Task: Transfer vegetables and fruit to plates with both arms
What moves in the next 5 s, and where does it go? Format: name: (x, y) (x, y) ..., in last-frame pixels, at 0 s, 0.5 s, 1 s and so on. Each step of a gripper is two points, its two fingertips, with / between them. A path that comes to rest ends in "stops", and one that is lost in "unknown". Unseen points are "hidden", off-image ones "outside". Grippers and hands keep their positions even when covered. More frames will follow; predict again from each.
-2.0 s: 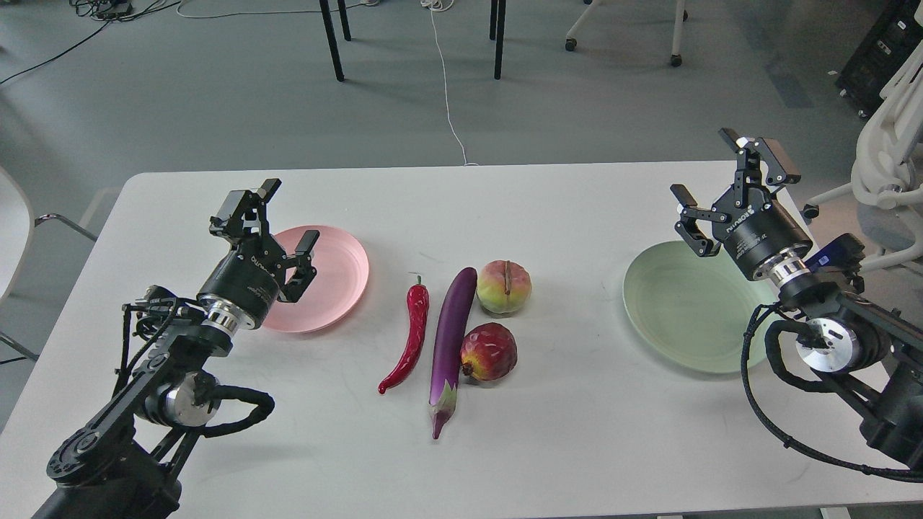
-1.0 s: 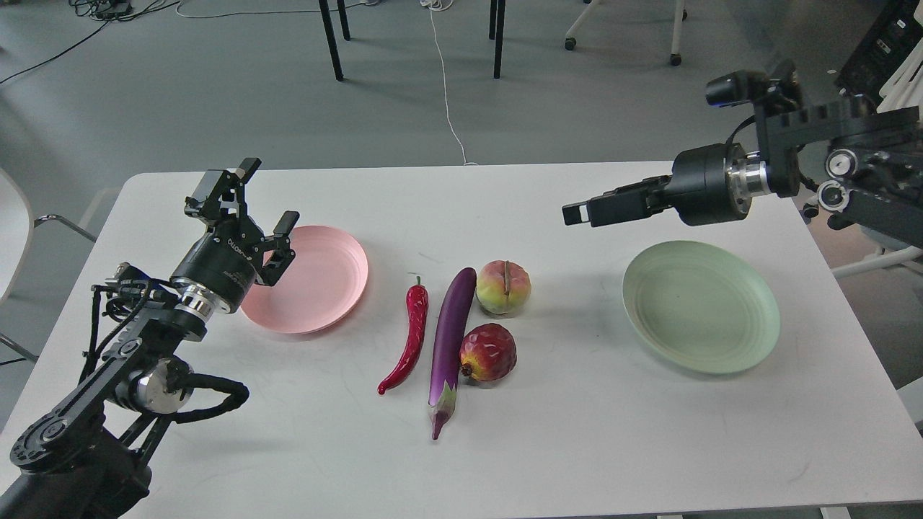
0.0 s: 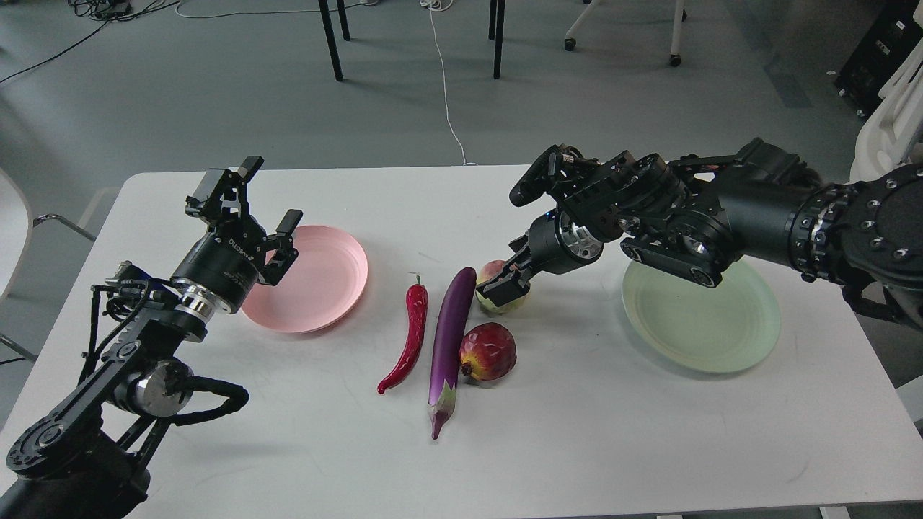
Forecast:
yellow-pink peach: (503, 287) (503, 286) (502, 285) (510, 256) (714, 234) (719, 259) (717, 268) (717, 268) hidden hidden hidden
robot's right gripper: (483, 292)/(514, 253) (479, 295)/(510, 256) (490, 293)/(513, 264) (501, 265)/(517, 245) (704, 239)/(723, 220) (715, 271)/(736, 249) (695, 278)/(731, 241) (577, 256)/(608, 218) (498, 338)/(522, 294) (481, 367)/(503, 323) (478, 366)/(489, 343)

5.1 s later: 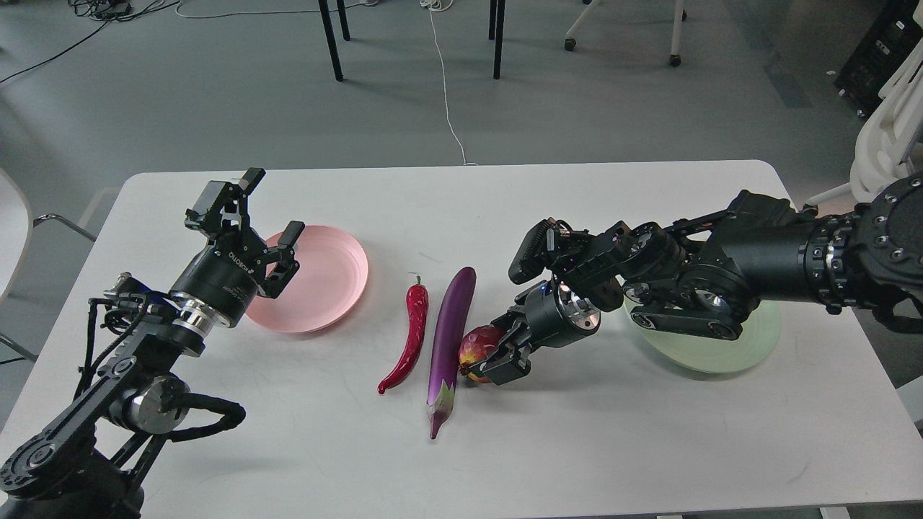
dark red pomegranate: (486, 353) (576, 278) (716, 298) (739, 324) (754, 300) stops
long purple eggplant: (448, 347) (466, 354) stops
robot's left gripper: (264, 173)/(304, 222) (268, 169)/(309, 219) (270, 170)/(310, 220) (270, 173)/(310, 222) (265, 164)/(302, 213) (415, 203)/(401, 221) (469, 297)/(428, 266) (437, 320)/(394, 293) (432, 333)/(393, 310) (429, 334)/(406, 320) (420, 325)/(415, 321)
robot's right gripper: (478, 365)/(490, 342) (580, 272)/(592, 248) (709, 321)/(730, 286) (702, 323)/(731, 280) (632, 193)/(665, 203) (731, 107)/(692, 166) (791, 129)/(741, 184) stops

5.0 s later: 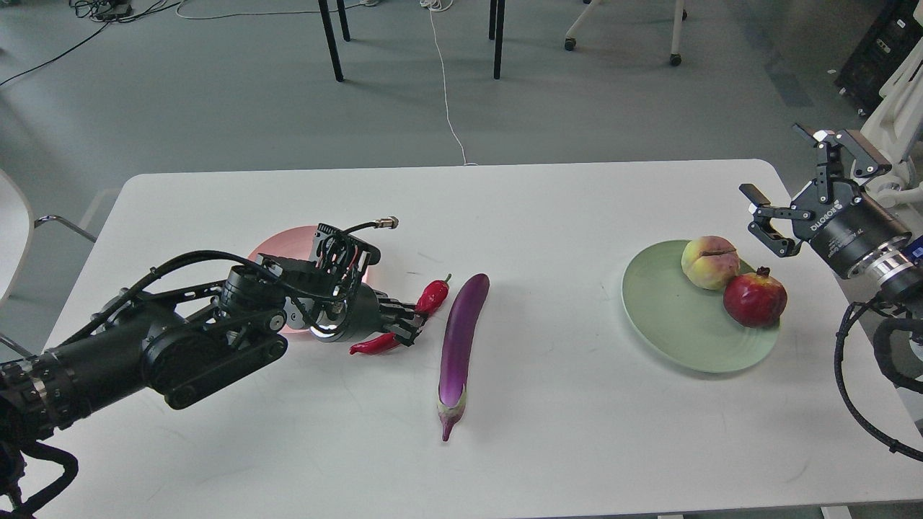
red chili pepper: (408, 320) (381, 260) (278, 270) (283, 271) stops
long purple eggplant: (460, 352) (460, 352) (460, 352) (460, 352) (460, 352) (460, 352) (460, 352) (460, 352) (459, 350) (437, 331) (344, 269)
robot's left gripper: (420, 324)/(415, 321) (383, 256)/(376, 254) (292, 267)/(282, 265) (308, 260)/(267, 256) (375, 192)/(339, 206) (473, 291)/(429, 287) (497, 310)/(452, 289) (487, 330)/(442, 308) (472, 328)/(462, 323) (476, 313)/(470, 309) (360, 249)/(353, 245)
robot's right gripper: (797, 126)/(746, 182) (795, 127)/(745, 183) (793, 129)/(743, 185) (793, 135)/(744, 190) (786, 139)/(740, 195) (766, 150)/(726, 206) (771, 155)/(730, 210) (773, 153)/(732, 209) (773, 154)/(732, 209) (769, 162)/(729, 217) (767, 163)/(727, 218)

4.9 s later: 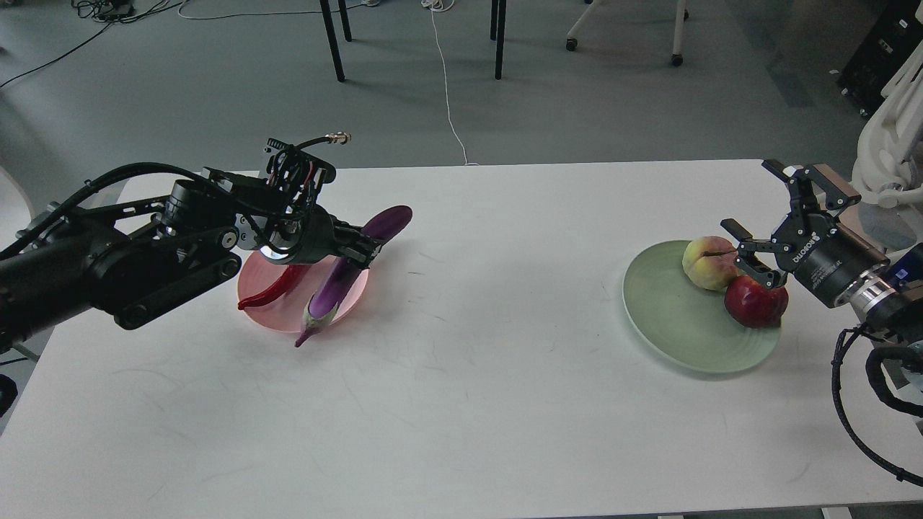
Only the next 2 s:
long purple eggplant: (350, 268) (312, 274) (299, 285) stops
robot's left gripper: (382, 251)/(375, 247) (337, 255)/(324, 249) (340, 265)/(294, 246) (386, 184)/(348, 200) (333, 125)/(354, 176)
robot's right gripper: (768, 163)/(728, 217) (767, 165)/(727, 219) (767, 164)/(728, 219) (773, 150)/(731, 206) (758, 116)/(707, 170)

